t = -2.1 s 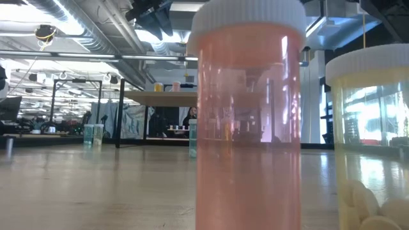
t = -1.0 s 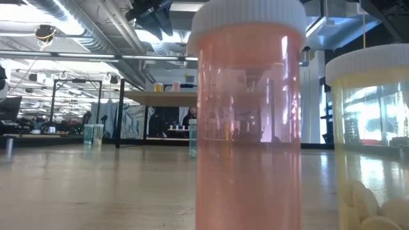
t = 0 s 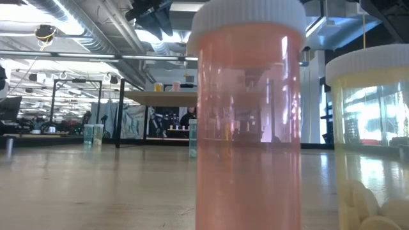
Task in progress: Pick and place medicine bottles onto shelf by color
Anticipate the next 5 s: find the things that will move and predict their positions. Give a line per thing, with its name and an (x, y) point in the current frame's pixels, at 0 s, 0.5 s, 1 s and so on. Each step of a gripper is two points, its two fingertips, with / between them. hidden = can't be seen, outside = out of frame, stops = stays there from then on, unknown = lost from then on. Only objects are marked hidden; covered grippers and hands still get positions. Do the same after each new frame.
robot's left gripper: (164, 39)/(172, 36) (164, 39)/(172, 36) (159, 36)/(167, 33) (144, 24)/(152, 20) (131, 33)/(137, 29) (105, 27)/(109, 21) (94, 21)/(94, 12) (81, 24)/(78, 15) (81, 33)/(79, 25) stops
robot's right gripper: (246, 88)/(253, 90) (248, 77)/(255, 79) (247, 48)/(252, 51) outside outside/(258, 5) (271, 2)/(267, 14) (258, 8)/(255, 21) (246, 23)/(247, 37) (241, 49)/(240, 62) (223, 86)/(222, 95) (221, 95)/(220, 103)

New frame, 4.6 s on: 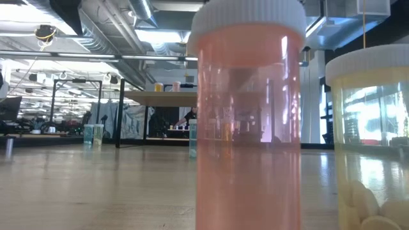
robot's left gripper: (82, 33)/(79, 25) (82, 33)/(79, 25) (69, 29)/(63, 16) outside outside outside outside outside outside outside outside
robot's right gripper: (221, 90)/(221, 99) (217, 90)/(217, 99) (220, 49)/(220, 59) outside/(239, 3) outside outside stops

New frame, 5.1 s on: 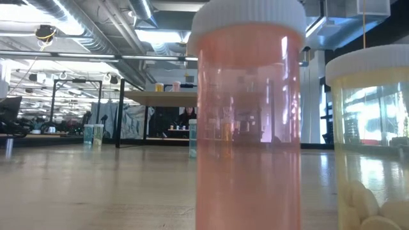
yellow pill bottle: hidden hidden hidden hidden hidden (118, 4) (126, 30) (135, 54) (142, 65) (149, 77) (151, 80)
robot's left gripper: outside outside outside outside outside outside (131, 34)/(131, 30) (143, 52)/(142, 50) (151, 71)/(150, 69) (151, 79)/(150, 78) (152, 79)/(151, 78)
robot's right gripper: outside outside outside outside outside outside/(231, 5) (226, 6)/(230, 14) (229, 17)/(233, 23) (225, 22)/(228, 28) (223, 29)/(226, 35) (224, 29)/(226, 34)

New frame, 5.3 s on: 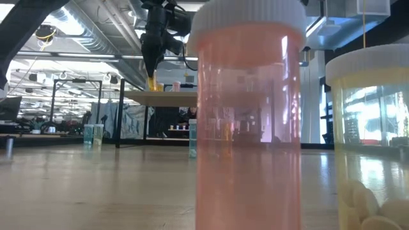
robot's left gripper: (152, 79)/(151, 78) (152, 81)/(152, 80) (153, 81)/(152, 80) (153, 85)/(151, 84) (155, 85)/(153, 84) (155, 85)/(152, 84) (156, 76)/(153, 75) (164, 52)/(162, 50) (159, 35)/(155, 27) (119, 22)/(121, 10) (90, 13)/outside

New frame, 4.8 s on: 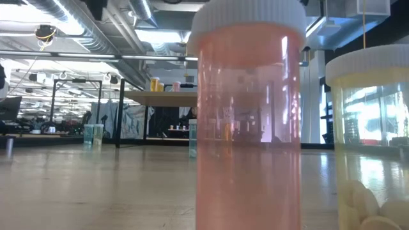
robot's left gripper: (96, 17)/(100, 3) (81, 3)/outside outside outside outside outside outside outside stops
robot's right gripper: (224, 28)/(225, 34) (226, 12)/(226, 24) outside/(235, 5) (243, 12)/(236, 24) (209, 62)/(208, 70) (192, 95)/(192, 101) (190, 103)/(192, 107) (188, 102)/(190, 107) (185, 100)/(188, 107) (189, 114)/(192, 120) (188, 128)/(191, 132)

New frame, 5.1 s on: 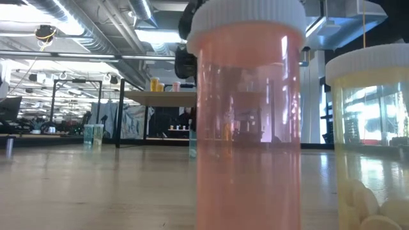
teal pill bottle: (195, 138) (195, 138) (195, 130) (190, 77) hidden hidden hidden hidden hidden hidden (252, 74)
robot's left gripper: outside outside outside outside outside outside (117, 14)/(118, 3) (131, 19)/(132, 10) (150, 17)/(153, 7) (154, 15)/(157, 5) (154, 15)/(157, 5)
robot's right gripper: (187, 131)/(190, 135) (187, 131)/(189, 134) (186, 115)/(188, 118) (185, 66)/(187, 71) (201, 52)/(203, 57) (225, 47)/(227, 50) (241, 47)/(244, 49) (246, 53)/(249, 55) (251, 78)/(255, 79) (249, 84)/(253, 86) (250, 84)/(254, 86)

